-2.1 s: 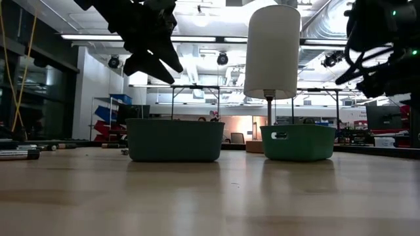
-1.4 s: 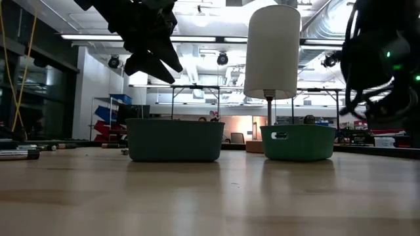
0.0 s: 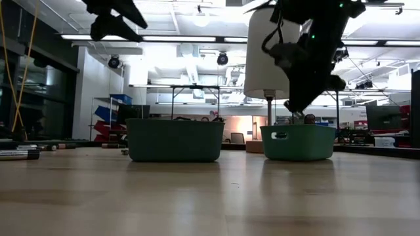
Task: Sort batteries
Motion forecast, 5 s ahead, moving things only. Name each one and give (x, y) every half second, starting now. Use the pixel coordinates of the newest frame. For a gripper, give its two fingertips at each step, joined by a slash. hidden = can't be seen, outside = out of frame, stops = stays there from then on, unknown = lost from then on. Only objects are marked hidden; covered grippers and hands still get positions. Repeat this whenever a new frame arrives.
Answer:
black and white marker: (17, 155) (17, 155) (17, 155) (101, 96) (185, 37) hidden hidden hidden hidden hidden hidden
robot's left gripper: (141, 41)/(146, 28) (75, 70)/(79, 58) (3, 146)/(11, 146) (51, 135)/(52, 135) (190, 43)/(191, 41) (282, 71)/(285, 67) (224, 82)/(232, 76) (118, 146)/(132, 143) (111, 156)/(129, 156) (109, 160)/(116, 160) (132, 139)/(133, 139)
robot's right gripper: (292, 113)/(295, 114) (300, 114)/(309, 118) (292, 111)/(301, 116) (283, 77)/(291, 86) (288, 16)/(295, 30) (285, 19)/(292, 32) stops

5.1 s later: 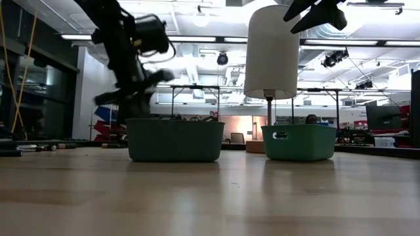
black and white marker: (28, 148) (28, 148) (28, 148) (28, 148) (28, 148) (29, 148) (46, 147) (79, 145) (144, 118) (247, 89) (317, 110)
black and copper battery: (48, 147) (48, 147) (48, 147) (48, 147) (48, 147) (49, 148) (61, 149) (64, 152) (38, 154) (28, 155) (28, 155)
robot's left gripper: (148, 124)/(149, 124) (248, 79)/(248, 79) (276, 88)/(284, 77) (121, 120)/(134, 120) (52, 129)/(60, 133) (33, 138)/(30, 143) (69, 145)/(64, 148) (69, 151)/(68, 152) (146, 116)/(147, 116) (266, 81)/(267, 79) (271, 77)/(279, 66)
robot's right gripper: (284, 22)/(291, 33) (274, 10)/(282, 22) (272, 7)/(280, 19) (273, 9)/(280, 20) (271, 14)/(279, 25) (271, 13)/(278, 25) (270, 13)/(278, 24) (270, 13)/(278, 24) (270, 11)/(277, 23) (267, 6)/(274, 18) (267, 6)/(274, 19)

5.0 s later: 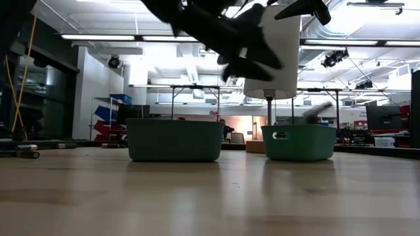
black and white marker: (317, 110) (380, 157) (404, 163) (407, 163) (360, 144) (301, 121) hidden hidden hidden hidden hidden
robot's left gripper: (271, 77)/(279, 66) (176, 69)/(181, 61) (147, 87)/(154, 77) (150, 84)/(157, 74) (158, 54)/(163, 41) (135, 49)/(139, 37) (80, 80)/(79, 71) outside outside outside outside
robot's right gripper: (267, 6)/(274, 19) (268, 8)/(275, 20) (390, 104)/(396, 114) (415, 179)/(410, 176) (342, 123)/(342, 123) (295, 118)/(300, 119) (280, 96)/(286, 101) (271, 88)/(277, 95) (261, 80)/(268, 89) stops

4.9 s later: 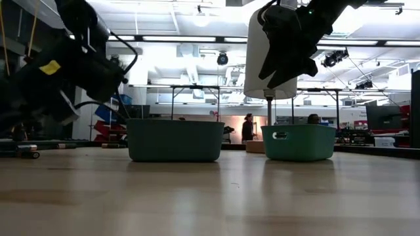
black and white marker: hidden hidden hidden (51, 130) (139, 96) (268, 74) hidden hidden hidden hidden hidden
robot's left gripper: outside outside outside (33, 137)/(33, 137) (143, 86)/(143, 86) (267, 83)/(267, 83) (255, 96)/(262, 94) (196, 117)/(203, 116) (189, 141)/(195, 140) (189, 155)/(191, 155) (203, 112)/(204, 111)
robot's right gripper: (260, 80)/(268, 88) (260, 80)/(268, 88) (260, 80)/(268, 88) (260, 80)/(268, 88) (255, 26)/(261, 38) outside/(269, 12) outside/(268, 12) outside/(267, 9) outside/(263, 12) (242, 4)/(248, 18) outside

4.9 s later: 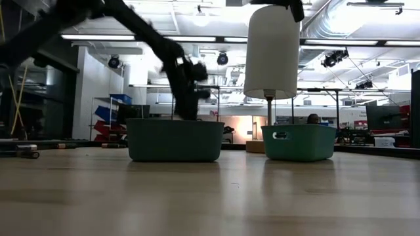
black and copper battery: (28, 155) (28, 155) (28, 155) (28, 155) (28, 155) (28, 155) (83, 115) hidden hidden hidden hidden
dark cylindrical battery: (7, 153) (7, 153) (7, 153) (7, 153) (7, 153) (7, 153) (7, 153) (7, 153) (7, 153) (7, 153) (45, 143)
robot's left gripper: (195, 131)/(196, 130) (266, 65)/(266, 64) (280, 109)/(287, 105) (192, 71)/(200, 66) (51, 115)/(38, 111) (30, 154)/(6, 154) (68, 141)/(67, 141) (148, 93)/(146, 91) (60, 114)/(64, 116) (5, 143)/(5, 146) (39, 147)/(39, 146)
robot's right gripper: outside/(249, 4) outside outside outside outside outside outside outside outside outside outside

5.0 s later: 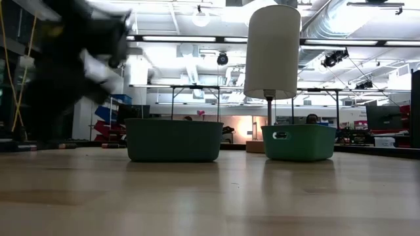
dark cylindrical battery: (45, 143) (144, 90) hidden hidden hidden hidden hidden hidden hidden hidden hidden
gray-green plastic bin: (174, 140) (174, 140) (174, 140) (174, 140) (174, 140) (179, 140) (193, 140) (199, 140) stops
robot's left gripper: (39, 147)/(39, 146) (167, 80)/(167, 78) (91, 108)/(94, 102) outside outside outside (125, 79)/(125, 79) (171, 99)/(174, 94) (42, 105)/(45, 110) outside outside

